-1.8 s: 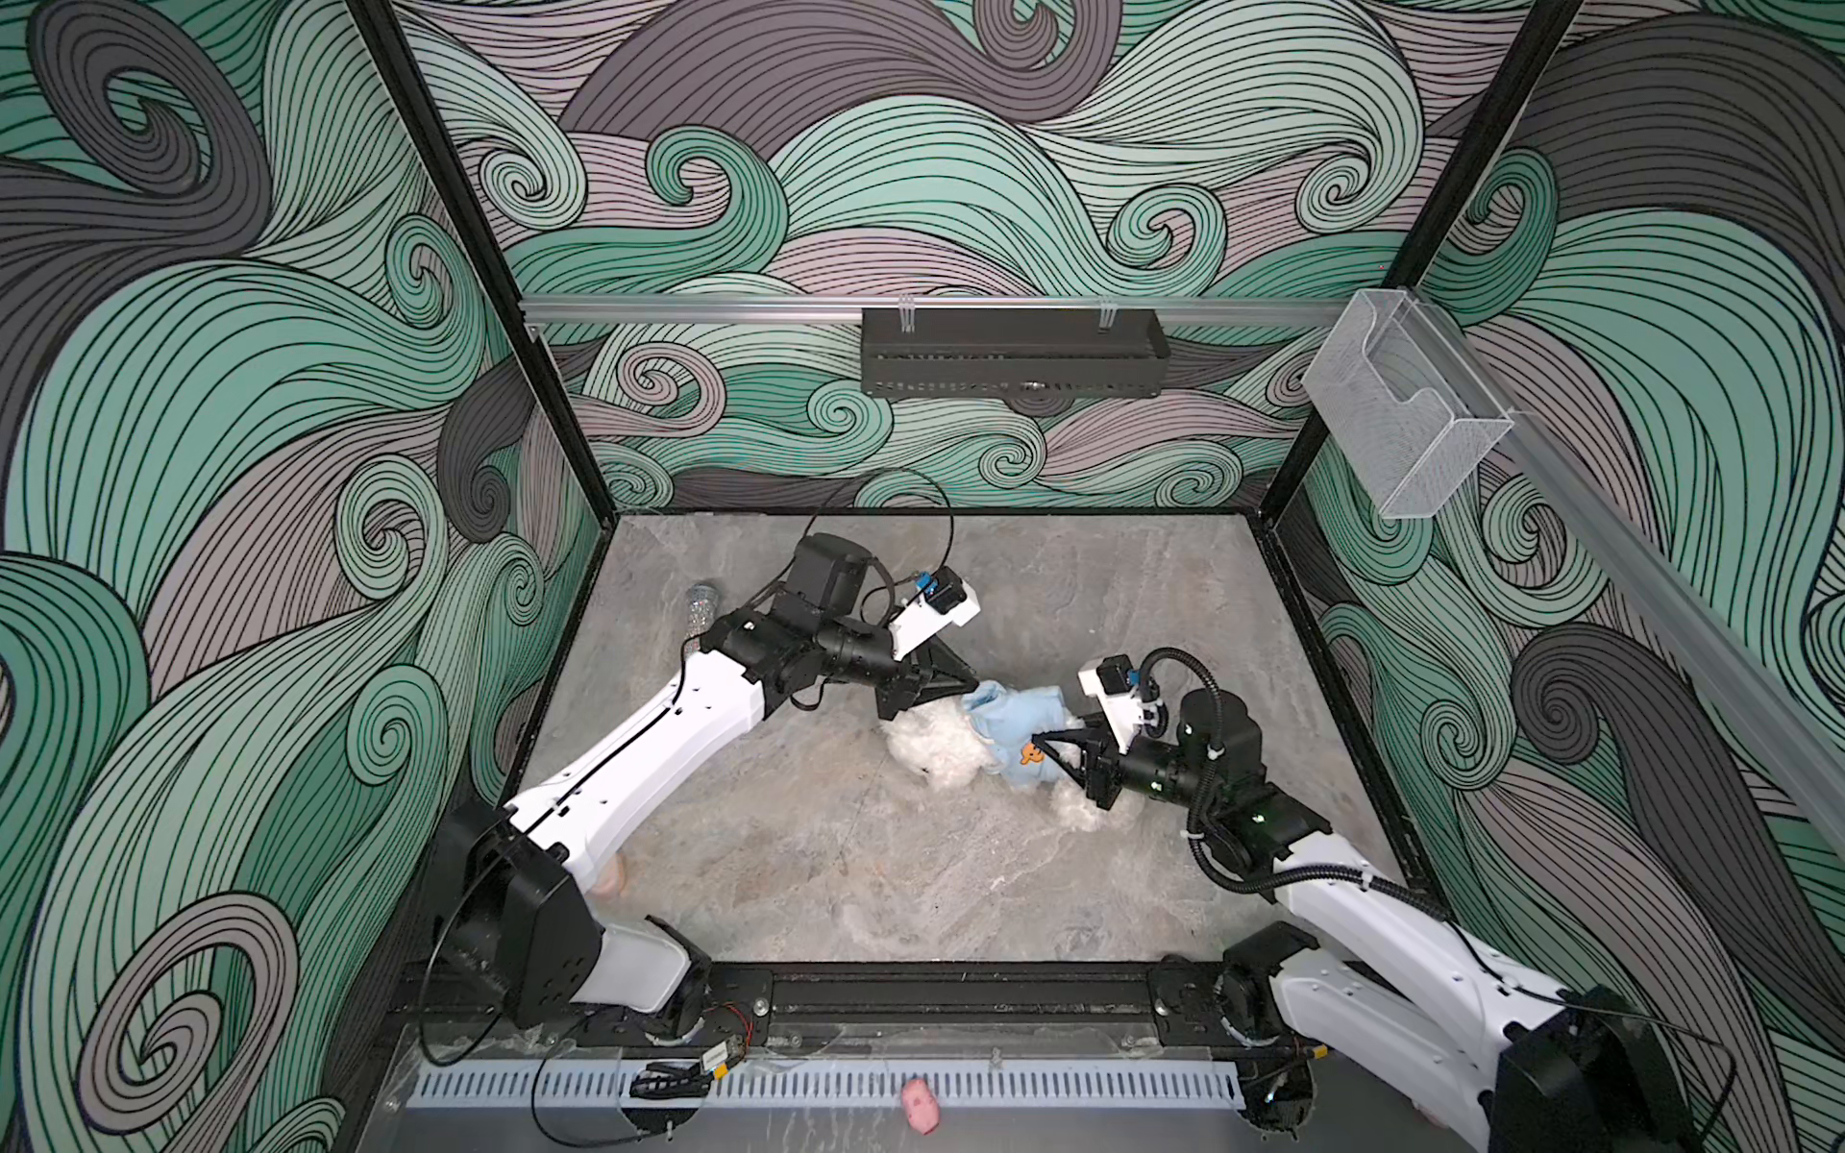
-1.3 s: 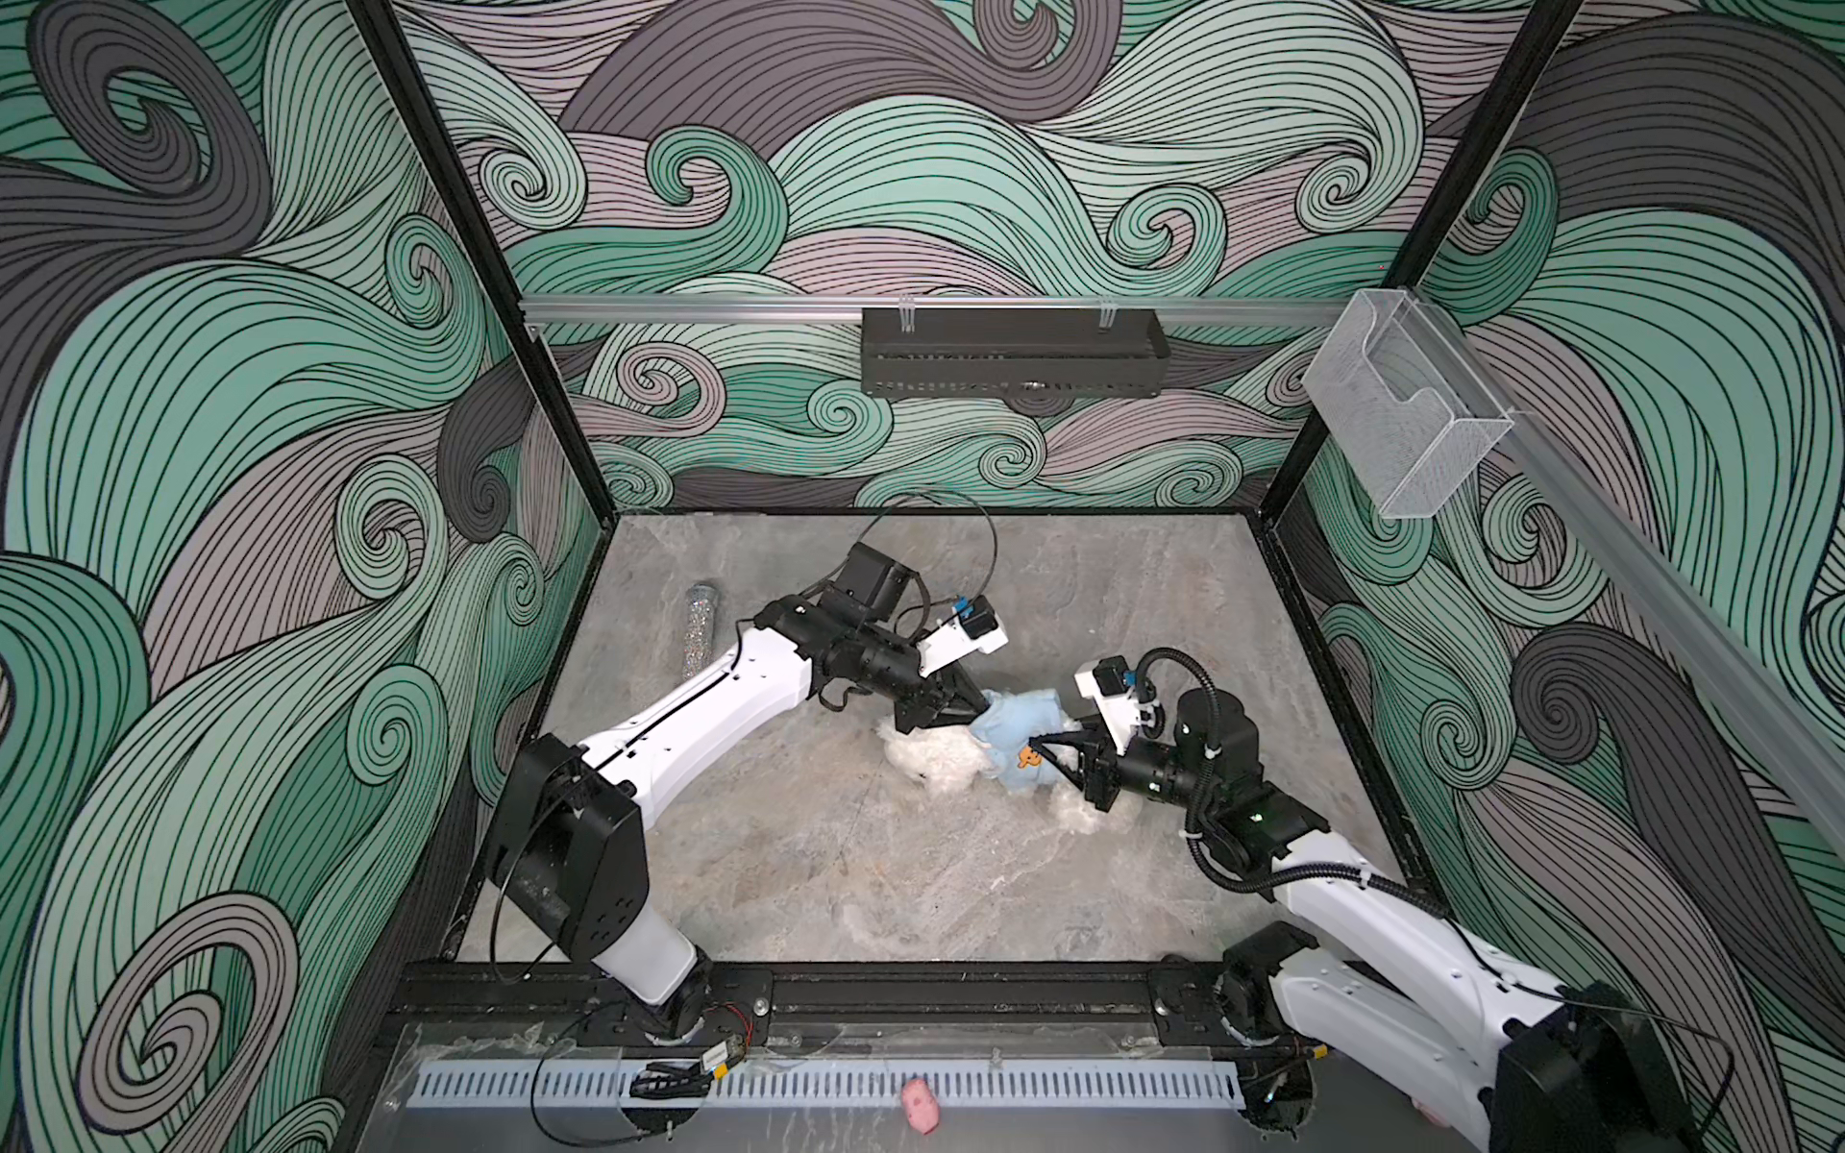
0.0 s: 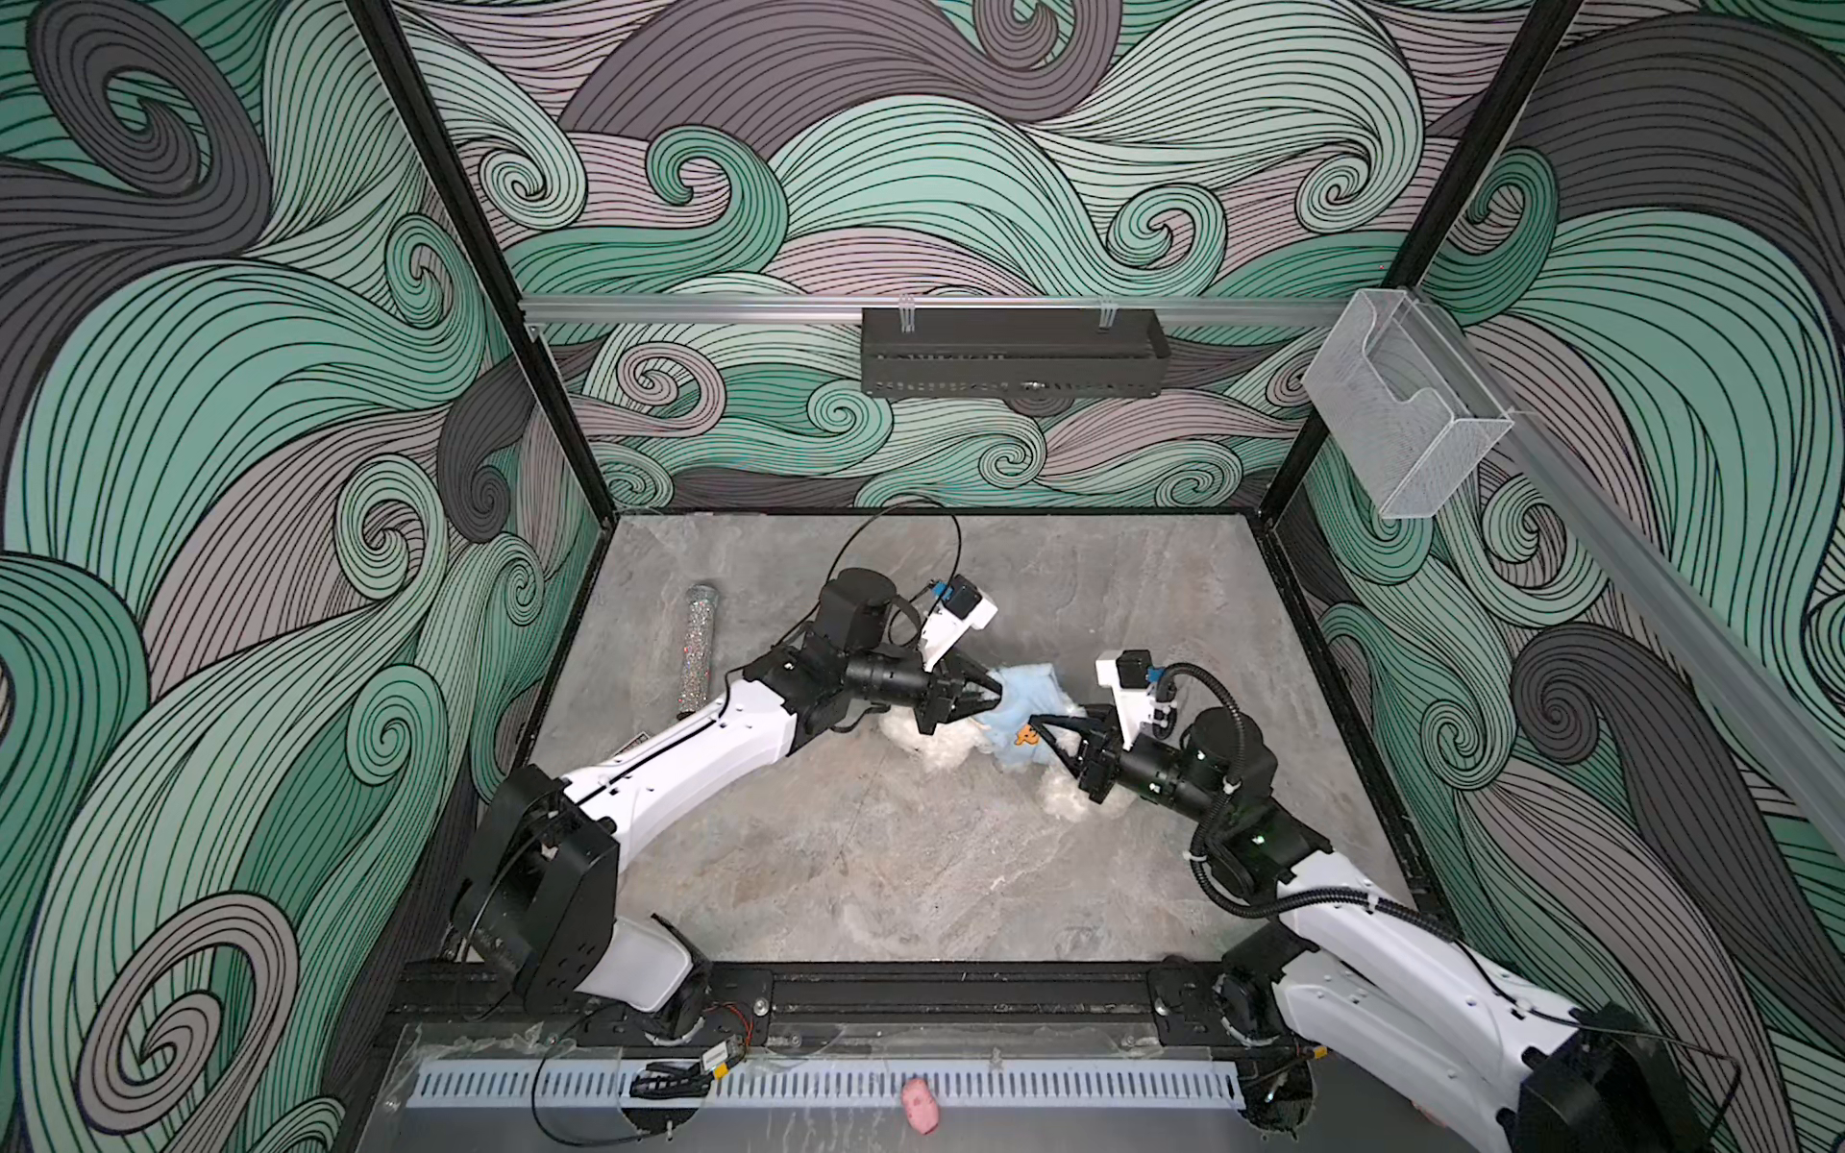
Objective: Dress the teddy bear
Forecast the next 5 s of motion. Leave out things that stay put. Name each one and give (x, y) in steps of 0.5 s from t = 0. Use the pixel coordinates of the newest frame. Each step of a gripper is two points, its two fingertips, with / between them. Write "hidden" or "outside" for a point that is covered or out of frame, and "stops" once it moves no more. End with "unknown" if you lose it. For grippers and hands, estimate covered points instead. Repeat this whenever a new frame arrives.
white teddy bear: (1000, 738) (1000, 738) (978, 737) (977, 748) (966, 752) (966, 752) (966, 752) (966, 750) (971, 742) (978, 732) (969, 721)
light blue shirt: (1020, 715) (1020, 715) (1002, 718) (994, 733) (980, 735) (983, 735) (985, 735) (985, 732) (990, 724) stops
robot's left gripper: (1007, 692)/(1008, 693) (998, 698)/(998, 699) (984, 702)/(984, 704) (974, 722)/(974, 723) (974, 734)/(975, 735) (973, 746)/(974, 749) (973, 749)/(977, 756) (978, 736)/(986, 746) (992, 742)/(992, 743) (979, 722)/(979, 723) (961, 710)/(961, 710)
robot's right gripper: (1034, 716)/(1039, 711) (1035, 713)/(1039, 710) (1014, 703)/(1017, 700) (1017, 730)/(1042, 706) (997, 727)/(1004, 720) (1009, 733)/(1010, 733) (1015, 730)/(1015, 730) (1009, 725)/(1010, 725) (1026, 721)/(1027, 721) (1045, 723)/(1045, 723) (1037, 733)/(1037, 733)

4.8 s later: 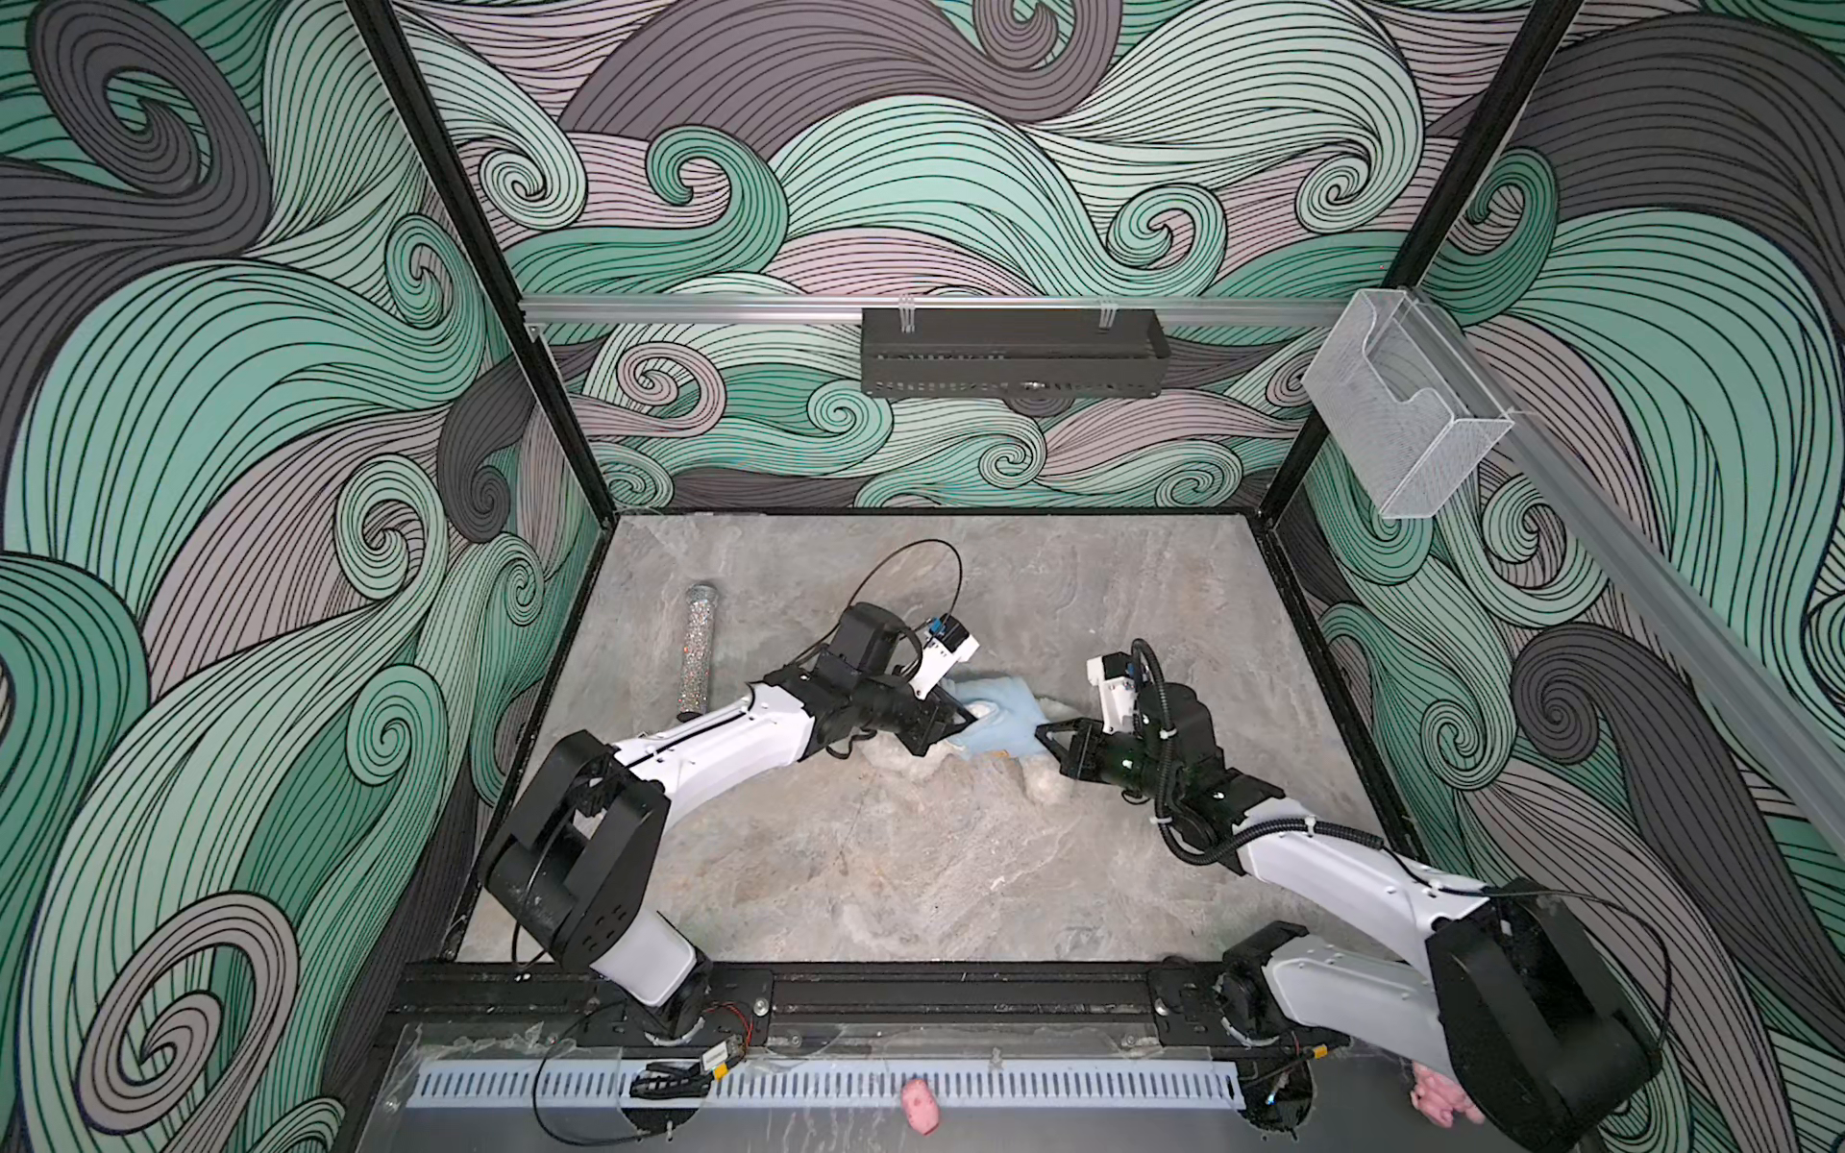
white teddy bear: (974, 726) (965, 718) (957, 713) (945, 710) (936, 720) (928, 731) (928, 739) (950, 740) (958, 722) (950, 701) (968, 710)
light blue shirt: (995, 718) (984, 709) (973, 707) (961, 706) (955, 713) (947, 718) (948, 718) (974, 720) stops
robot's left gripper: (968, 717)/(969, 718) (946, 700)/(947, 700) (943, 694)/(944, 695) (942, 671)/(943, 671) (945, 657)/(946, 657) (938, 686)/(939, 687) (940, 695)/(940, 696) (950, 692)/(950, 693) (972, 678)/(979, 676) (859, 633)/(908, 620) (861, 742)/(908, 723)
robot's right gripper: (1042, 732)/(1042, 732) (1024, 740)/(1024, 740) (1016, 736)/(1016, 736) (993, 736)/(993, 736) (987, 749)/(1019, 733) (966, 717)/(994, 689) (948, 699)/(955, 691) (1040, 694)/(1061, 691) (1039, 684)/(1065, 677) (973, 668)/(996, 660) (991, 746)/(1011, 741)

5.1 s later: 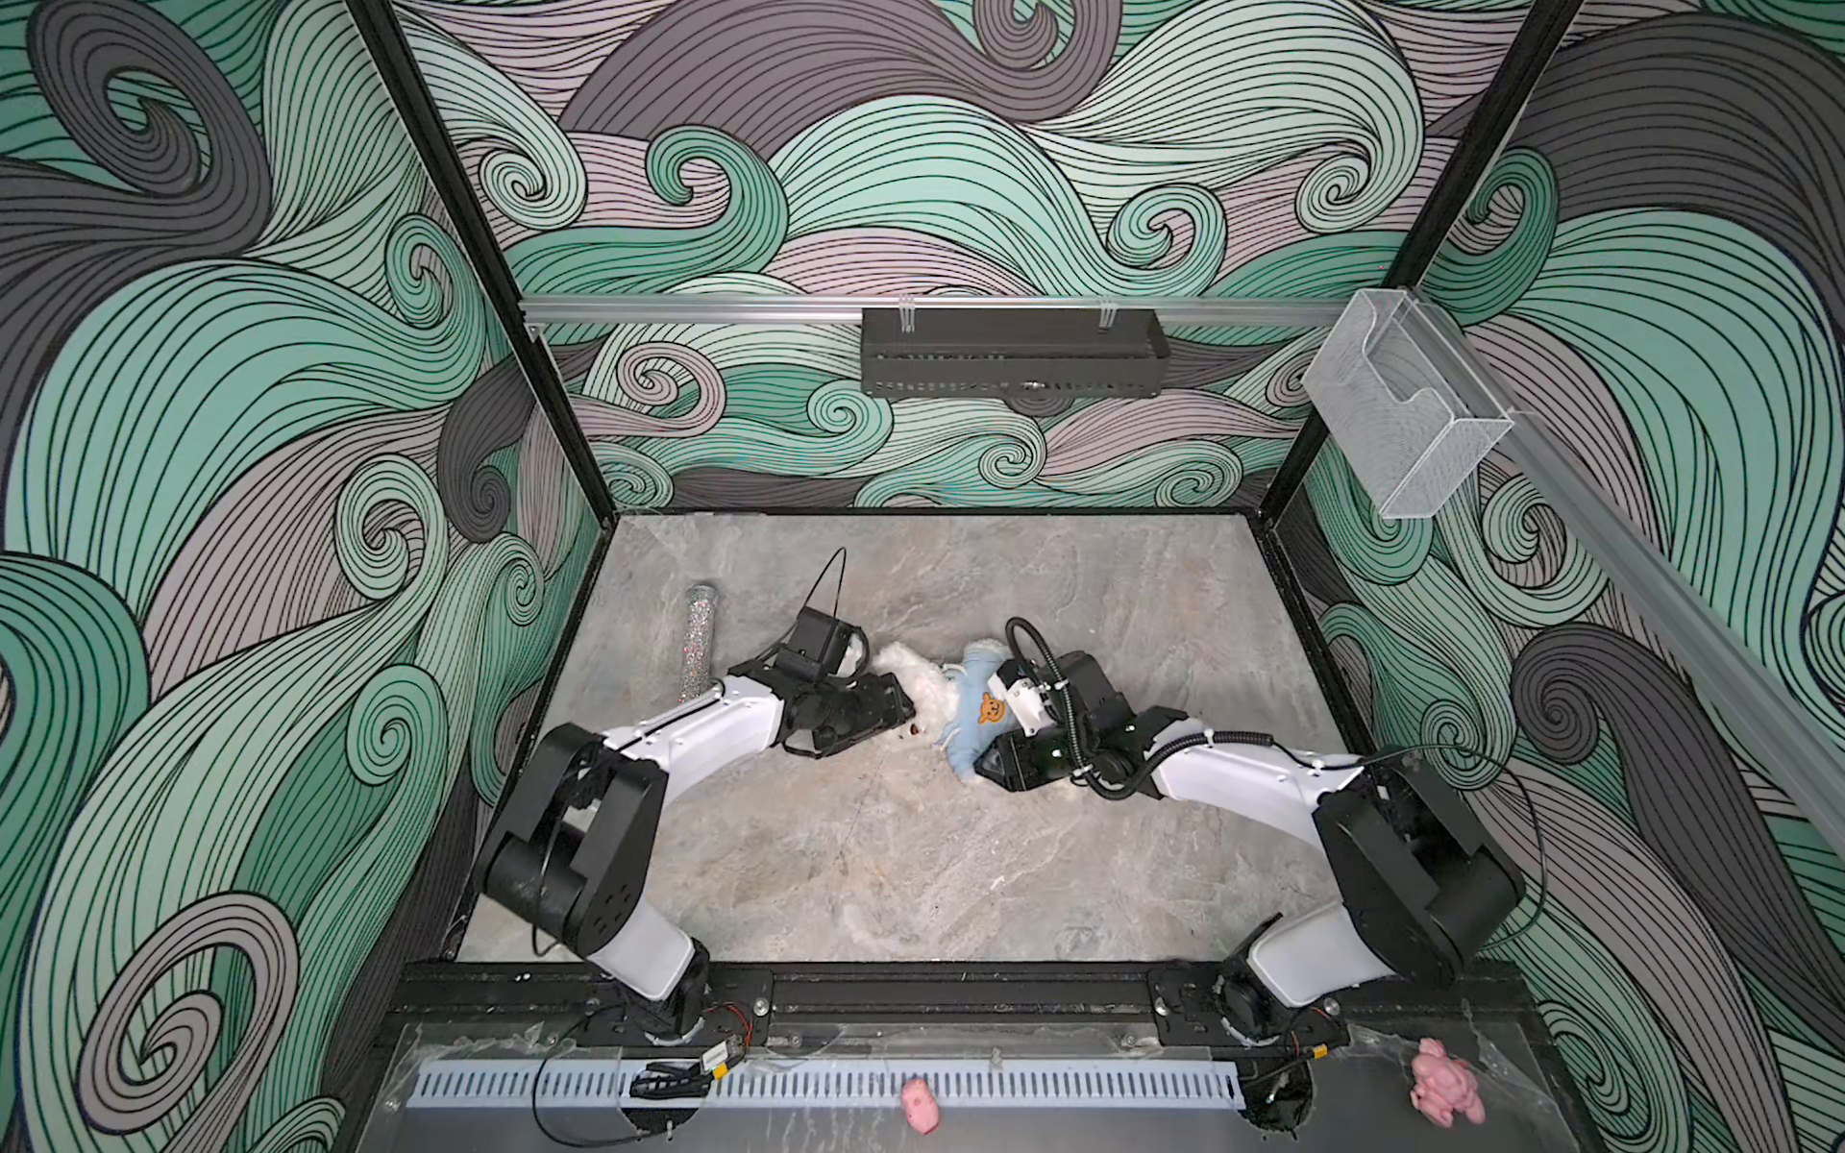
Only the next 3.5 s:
robot's left gripper: (868, 734)/(914, 715) (852, 626)/(903, 616) (862, 673)/(910, 669) (967, 706)/(1005, 730) (800, 645)/(865, 652) (644, 699)/(716, 682) (666, 678)/(734, 667) unknown
robot's right gripper: (977, 767)/(996, 762) (1022, 665)/(1045, 661) (1006, 752)/(1026, 752) (1049, 709)/(1074, 716) (1108, 671)/(1173, 673) (1149, 686)/(1223, 690) (1162, 658)/(1232, 665) unknown

